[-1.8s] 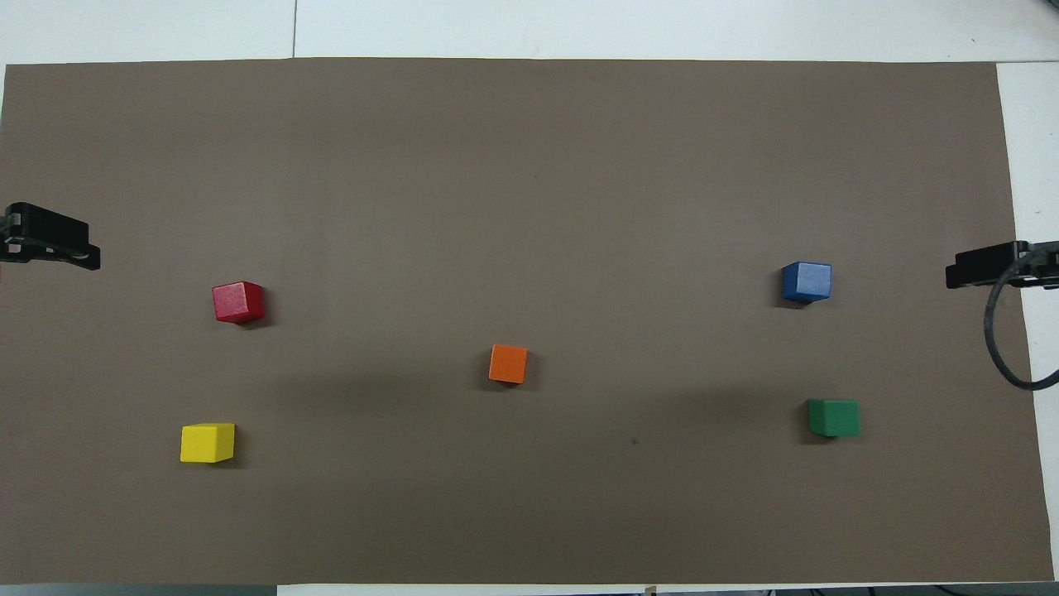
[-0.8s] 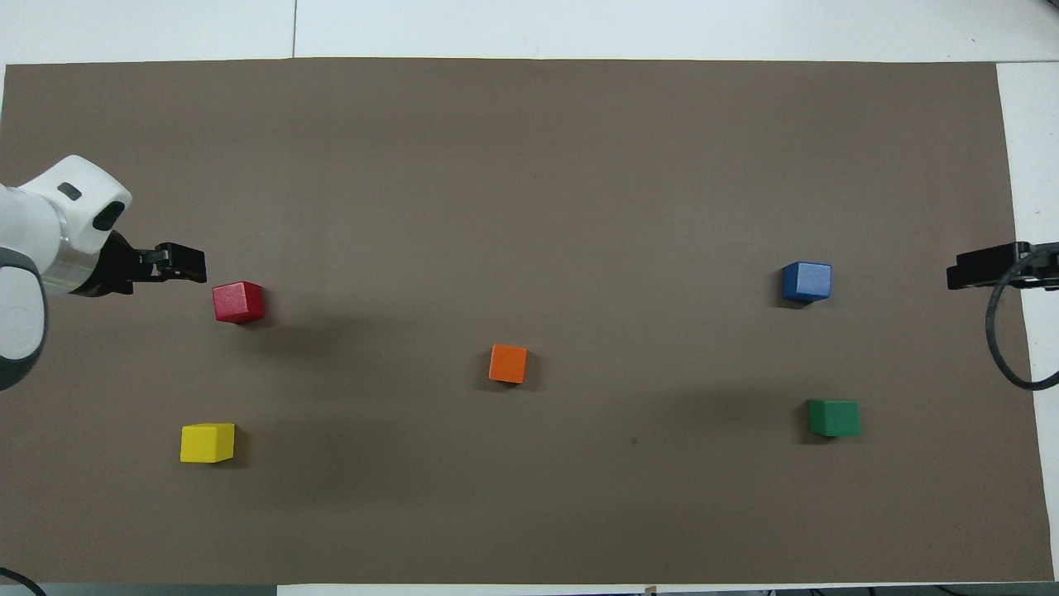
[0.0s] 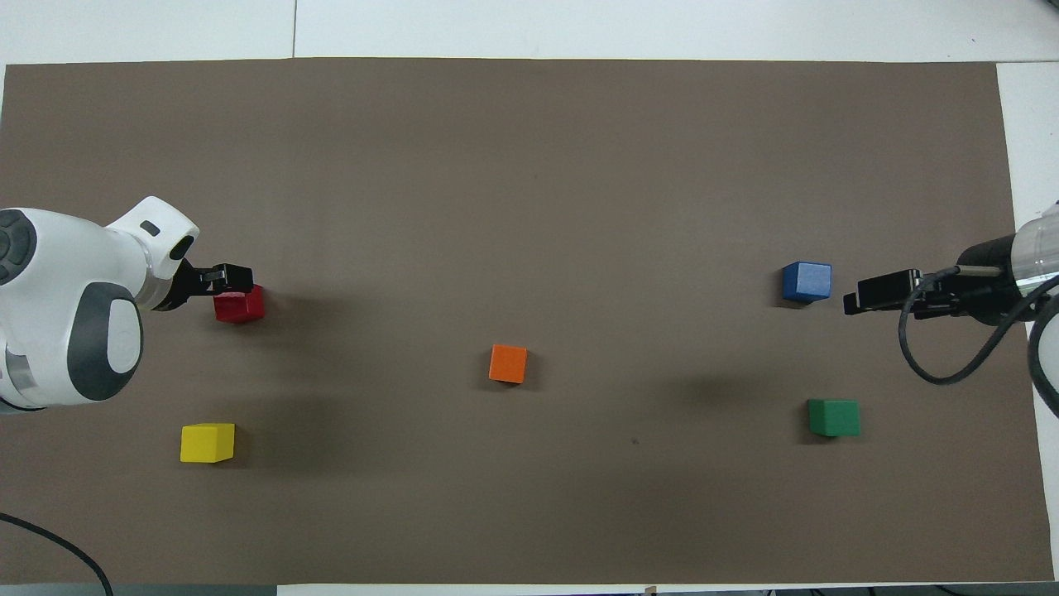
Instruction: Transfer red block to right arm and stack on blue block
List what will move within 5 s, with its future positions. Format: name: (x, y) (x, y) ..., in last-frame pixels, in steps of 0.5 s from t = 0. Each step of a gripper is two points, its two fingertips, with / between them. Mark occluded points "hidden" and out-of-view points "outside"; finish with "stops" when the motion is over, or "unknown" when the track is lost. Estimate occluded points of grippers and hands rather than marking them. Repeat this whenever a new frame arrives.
red block: (238, 301) (238, 301) (213, 290) (222, 269) (350, 236) (454, 248) (524, 308) (537, 330) (531, 329) stops
robot's left gripper: (244, 283)/(184, 293) (264, 288)/(219, 297) (235, 275)/(201, 292) (285, 228)/(261, 270) (390, 208)/(382, 258) (468, 230)/(473, 280) (536, 291)/(544, 341) (534, 305)/(543, 355) stops
robot's right gripper: (917, 310)/(851, 305) (839, 305)/(804, 295) (763, 302)/(753, 291) (679, 313)/(693, 303) (618, 325)/(653, 312) (563, 340)/(615, 328) (516, 323)/(574, 311) (507, 313)/(562, 301) (498, 324)/(548, 306) (504, 327)/(539, 314) (504, 327)/(539, 314)

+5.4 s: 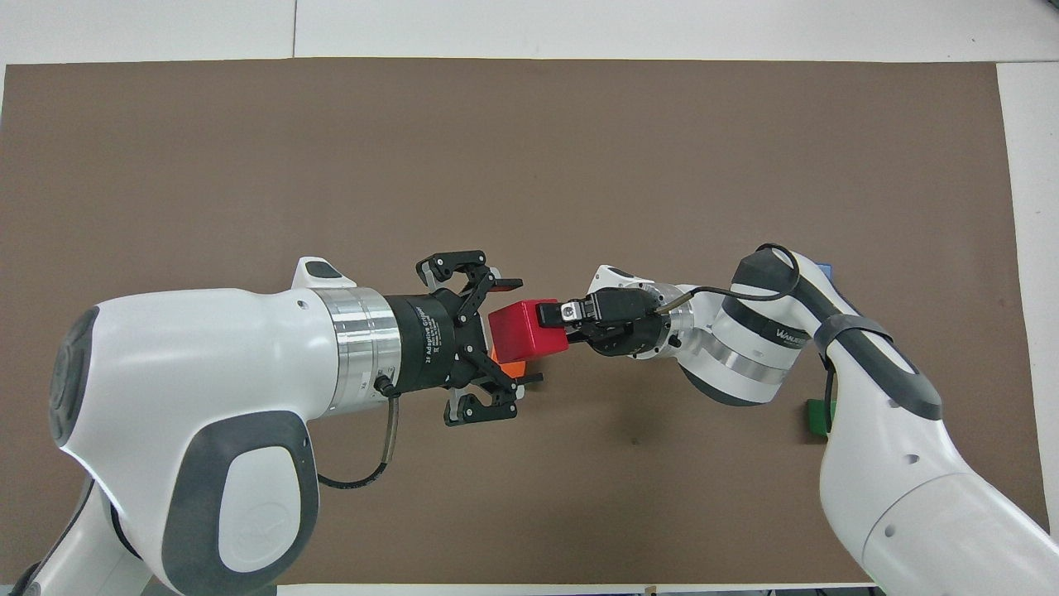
red block: (528, 329) (526, 315) (570, 319) (655, 348) (750, 352) (834, 326) (838, 296) (838, 284) (832, 276) stops
robot's left gripper: (515, 283)/(535, 371) (396, 251)/(418, 341) (242, 233)/(247, 318) (163, 282)/(117, 342) (146, 281)/(73, 306) (159, 287)/(83, 307) (131, 275)/(52, 295) (136, 280)/(55, 292) (140, 285)/(58, 294) (134, 290)/(50, 298) (133, 286)/(49, 295)
robot's right gripper: (504, 329)/(539, 314) (503, 318)/(535, 300) (545, 308)/(555, 291) (651, 353)/(638, 350) (766, 351)/(735, 355) (853, 318)/(810, 321) (848, 285)/(808, 290) (864, 276)/(825, 281) (854, 266)/(815, 270) (849, 267)/(811, 270) (841, 266)/(804, 269)

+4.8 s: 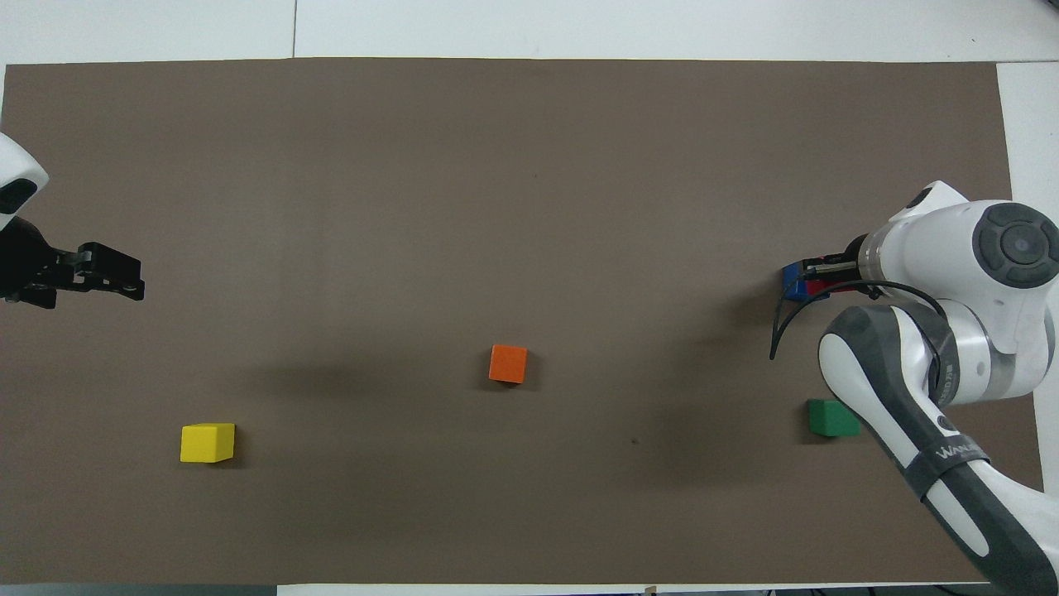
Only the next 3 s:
robot's left gripper: (133, 287)/(49, 296) (133, 283)/(49, 292) (119, 261)/(32, 270) (116, 256)/(29, 265) (105, 256)/(17, 267) stops
robot's right gripper: (844, 266)/(807, 268) (845, 267)/(798, 270) (881, 260)/(814, 264) (948, 262)/(865, 267) (1028, 266)/(935, 275) (1036, 258)/(945, 263) (1040, 257)/(948, 262)

